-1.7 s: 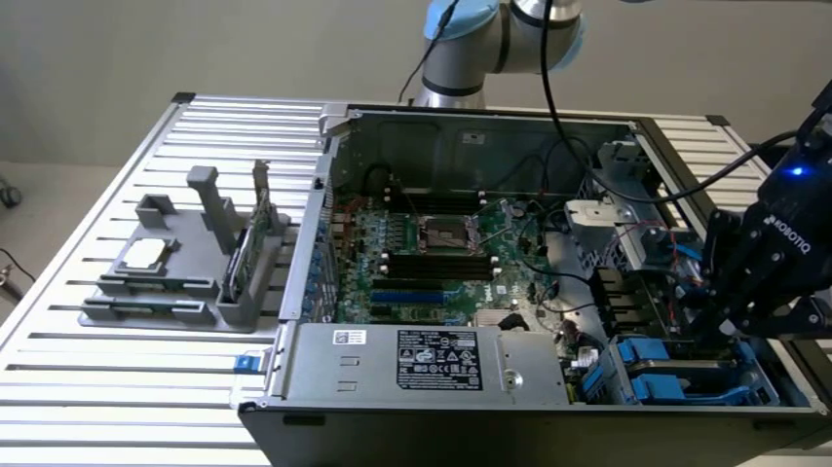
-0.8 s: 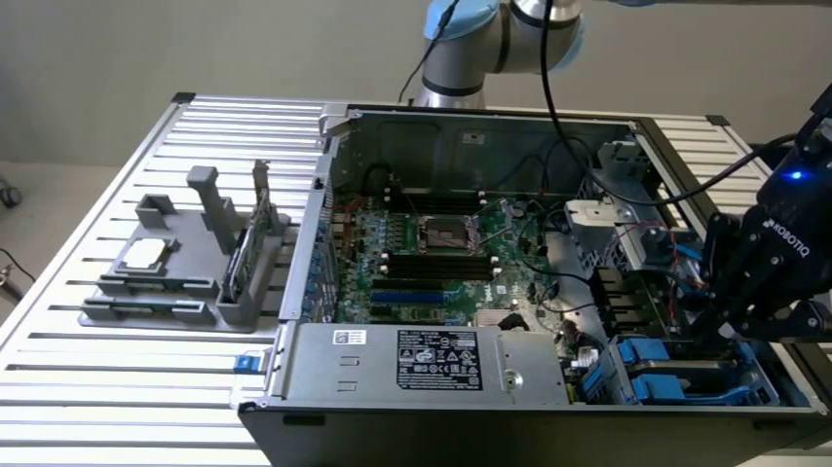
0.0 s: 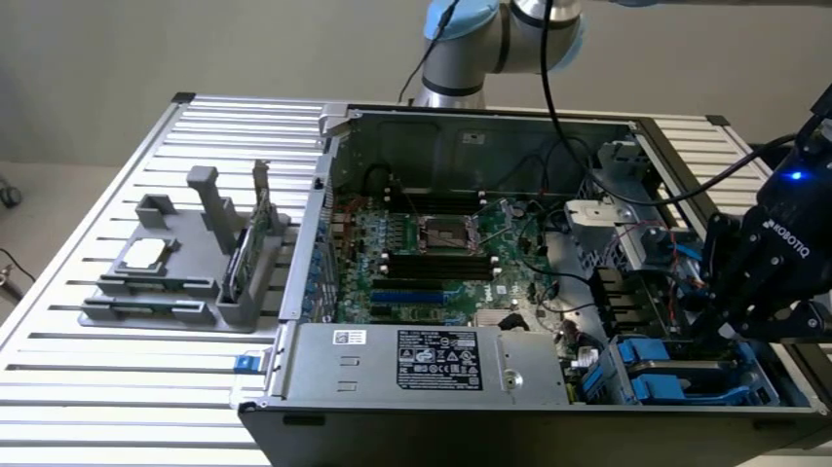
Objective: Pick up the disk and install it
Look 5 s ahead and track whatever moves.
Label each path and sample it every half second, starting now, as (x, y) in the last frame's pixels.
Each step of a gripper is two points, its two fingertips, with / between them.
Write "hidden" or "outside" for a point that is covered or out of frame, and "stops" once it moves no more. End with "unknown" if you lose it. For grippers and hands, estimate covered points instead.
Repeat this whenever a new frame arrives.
gripper: (703, 347)/(700, 340) (704, 347)/(699, 340) (709, 346)/(701, 332) (705, 343)/(696, 329) (682, 346)/(674, 331) (672, 346)/(665, 331) (672, 346)/(665, 331) (672, 346)/(665, 331) (672, 346)/(665, 331) (672, 345)/(664, 330) (668, 334)/(660, 320)

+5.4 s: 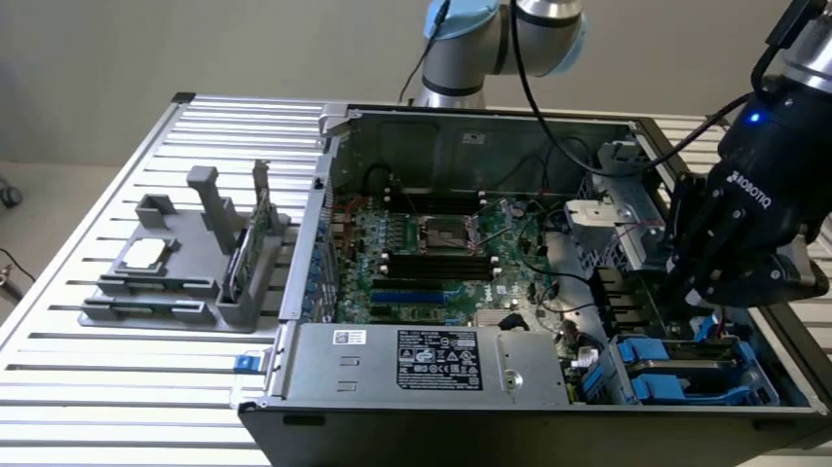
gripper: (673, 320)/(665, 307) (676, 308)/(668, 295) (683, 305)/(675, 292) (690, 305)/(681, 292) (695, 305)/(686, 292) (697, 305)/(689, 292) (698, 305)/(689, 292) (702, 301)/(693, 288) (703, 303)/(694, 290) stops

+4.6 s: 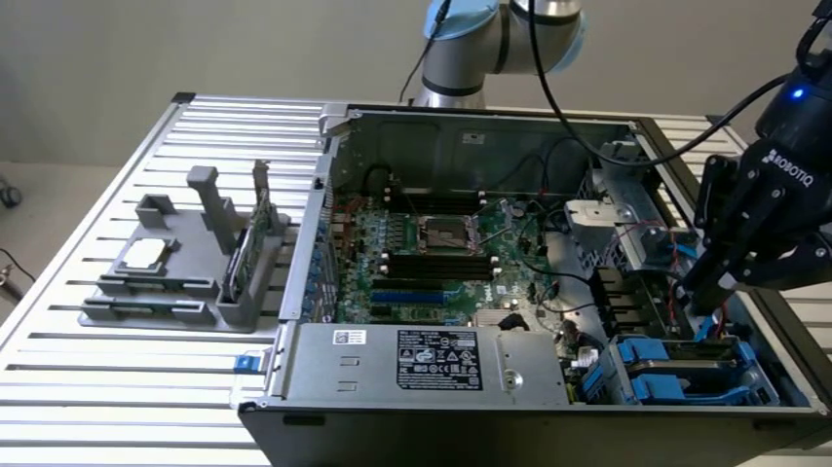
gripper: (703, 306)/(694, 293) (701, 309)/(692, 295) (698, 311)/(689, 298) (695, 308)/(691, 302) (695, 312)/(692, 306) (696, 320)/(692, 314) (696, 326)/(692, 320) (693, 332)/(689, 326) (689, 334)/(686, 328) stops

